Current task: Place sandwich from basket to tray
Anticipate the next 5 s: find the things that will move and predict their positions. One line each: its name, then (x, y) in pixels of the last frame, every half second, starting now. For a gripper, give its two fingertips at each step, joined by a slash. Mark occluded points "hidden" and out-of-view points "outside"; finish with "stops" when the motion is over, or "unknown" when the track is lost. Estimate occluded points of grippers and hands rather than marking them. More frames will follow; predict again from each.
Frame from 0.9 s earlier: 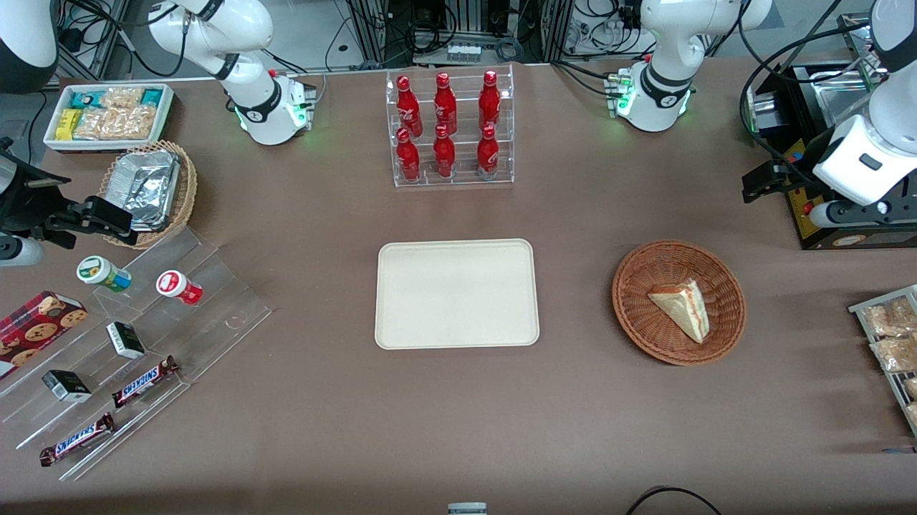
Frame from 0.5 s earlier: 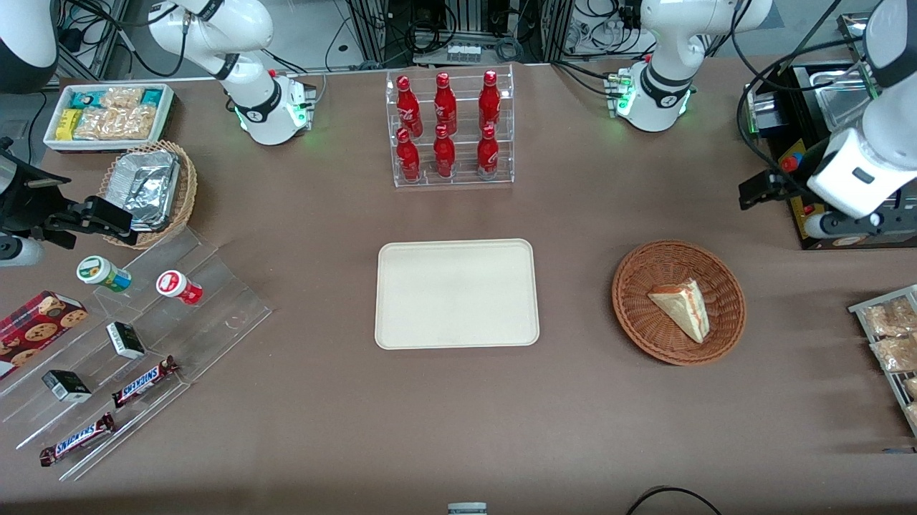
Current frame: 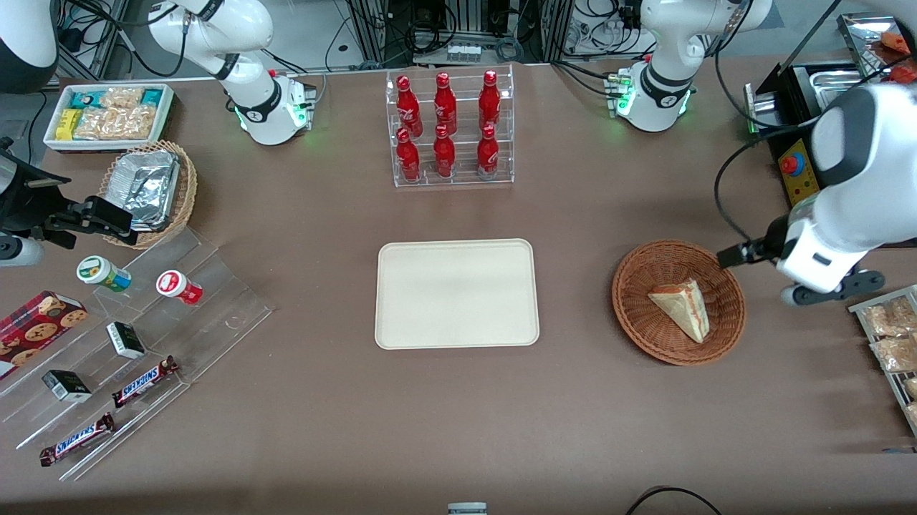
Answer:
triangular sandwich: (683, 308) (683, 308) (683, 308) (683, 308) (630, 304) (569, 299) (512, 293) (471, 283) (452, 280) stops
gripper: (723, 263)/(771, 252) (692, 297)/(726, 273) (677, 299)/(705, 275) (682, 297)/(700, 279) (683, 296)/(688, 292) (600, 268)/(606, 266) (506, 276)/(512, 274) (457, 260)/(463, 259) (450, 264)/(464, 263) (445, 256)/(486, 248) (558, 240)/(606, 218)

